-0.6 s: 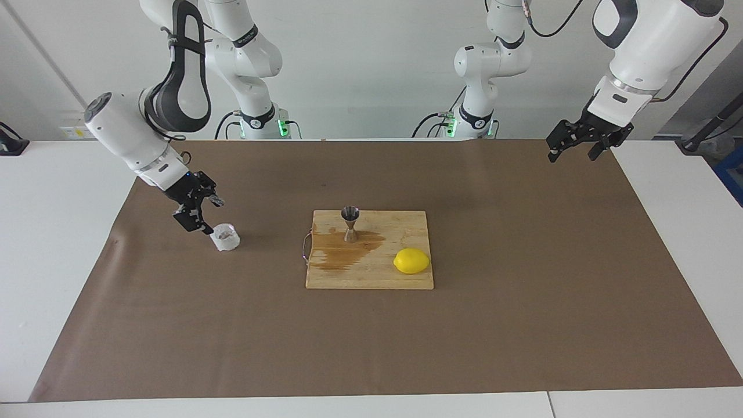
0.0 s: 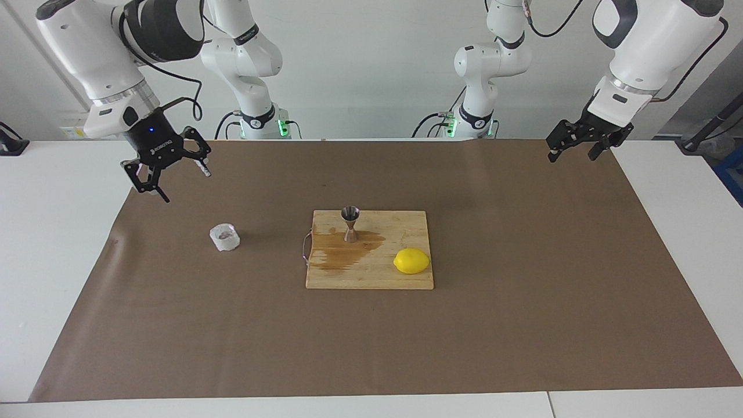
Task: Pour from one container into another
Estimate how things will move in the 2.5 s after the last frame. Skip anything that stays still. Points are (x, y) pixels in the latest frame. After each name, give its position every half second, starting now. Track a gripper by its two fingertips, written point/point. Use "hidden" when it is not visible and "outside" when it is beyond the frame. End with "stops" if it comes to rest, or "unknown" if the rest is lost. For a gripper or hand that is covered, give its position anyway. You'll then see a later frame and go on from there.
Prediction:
robot's right gripper: (169, 200)/(206, 176) (180, 180)/(224, 165) (178, 168)/(221, 167) (197, 163)/(237, 167) (193, 166)/(233, 169) (188, 165)/(229, 167)

